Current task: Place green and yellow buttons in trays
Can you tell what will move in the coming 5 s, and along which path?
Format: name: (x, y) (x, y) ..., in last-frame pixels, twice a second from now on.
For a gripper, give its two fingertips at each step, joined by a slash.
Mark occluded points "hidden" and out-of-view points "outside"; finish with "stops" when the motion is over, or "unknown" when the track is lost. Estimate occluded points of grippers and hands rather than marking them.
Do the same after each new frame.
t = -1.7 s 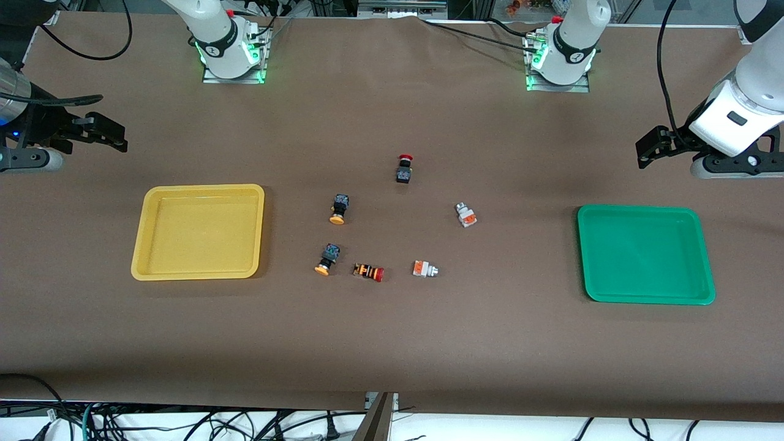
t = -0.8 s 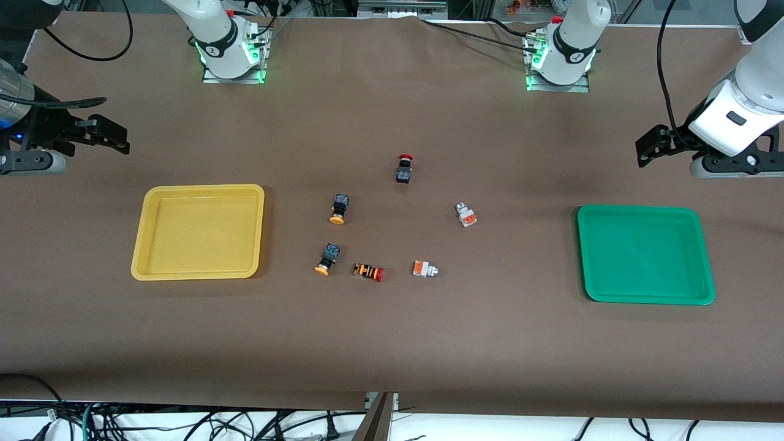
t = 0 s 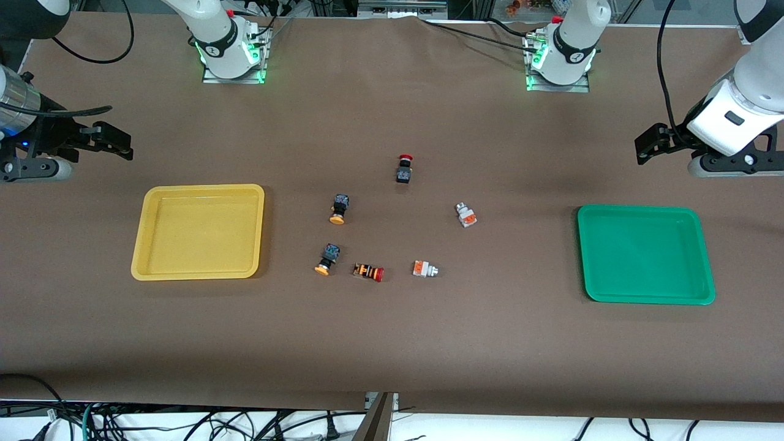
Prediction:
robot's left gripper: (640, 159)/(690, 158) (623, 151)/(672, 152) (584, 168)/(629, 171) (522, 213)/(560, 208) (478, 232)/(511, 225) (453, 224)/(483, 216) (456, 220)/(473, 216) (472, 225)/(485, 222) (524, 231)/(540, 229) (584, 252)/(600, 254) (609, 261)/(623, 265)
robot's right gripper: (79, 158)/(129, 156) (95, 167)/(143, 164) (133, 179)/(178, 176) (224, 201)/(263, 203) (285, 198)/(319, 204) (317, 191)/(348, 198) (326, 197)/(356, 204) (335, 202)/(352, 206) (330, 211)/(344, 213) (241, 221)/(256, 222) (184, 227)/(199, 226)

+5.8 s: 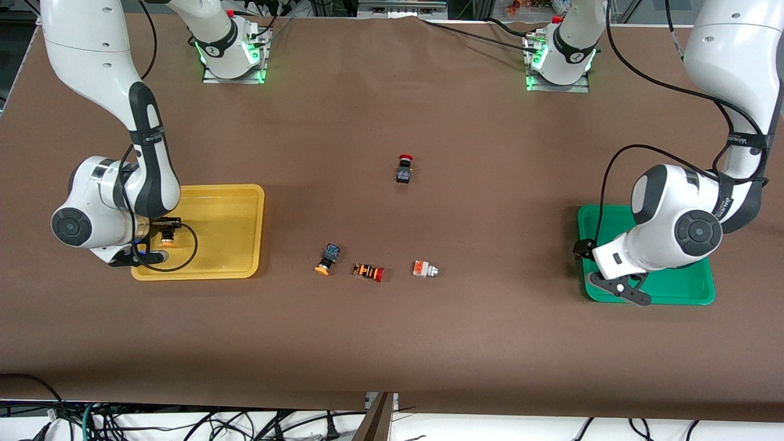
yellow-capped black button: (327, 258) (327, 258) (327, 258) (327, 258) (327, 258) (327, 258) (323, 257) (313, 255) (301, 252) (243, 243) (211, 233)
white and orange button: (425, 268) (425, 268) (425, 268) (425, 268) (425, 268) (425, 268) (430, 268) (443, 268) (458, 268) (530, 269) (605, 272)
robot's left gripper: (579, 256)/(613, 271) (523, 249)/(548, 274) (474, 255)/(489, 287) (446, 262)/(455, 295) (424, 260)/(430, 293) (418, 259)/(424, 292) (419, 266)/(422, 286) (421, 272)/(423, 286) (452, 261)/(453, 277) (518, 256)/(521, 271) (600, 267)/(608, 281)
robot's right gripper: (162, 224)/(176, 224) (163, 225)/(180, 224) (167, 236)/(199, 232) (214, 239)/(248, 240) (278, 233)/(310, 242) (305, 239)/(335, 250) (312, 243)/(341, 254) (321, 247)/(334, 252) (303, 241)/(317, 245) (235, 230)/(251, 231) (199, 220)/(214, 219)

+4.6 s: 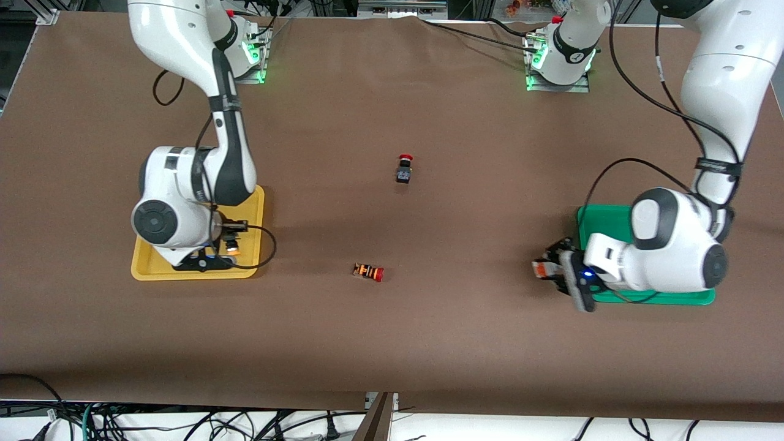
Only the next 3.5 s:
yellow-capped black button: (230, 241) (207, 231) (211, 229) stops
white and orange button: (545, 269) (620, 271) (647, 261) (653, 256) stops
robot's left gripper: (537, 261)/(541, 275) (612, 265)/(620, 278) (655, 252)/(665, 262) (642, 251)/(657, 265) (644, 240)/(673, 259) (624, 219)/(663, 232) (626, 183)/(675, 191) (634, 152)/(683, 152)
robot's right gripper: (222, 228)/(238, 228) (197, 219)/(212, 218) (203, 217)/(218, 218) (204, 219)/(225, 220) (190, 227)/(222, 227) (195, 228)/(227, 228) (175, 234)/(210, 231) (141, 202)/(182, 196)

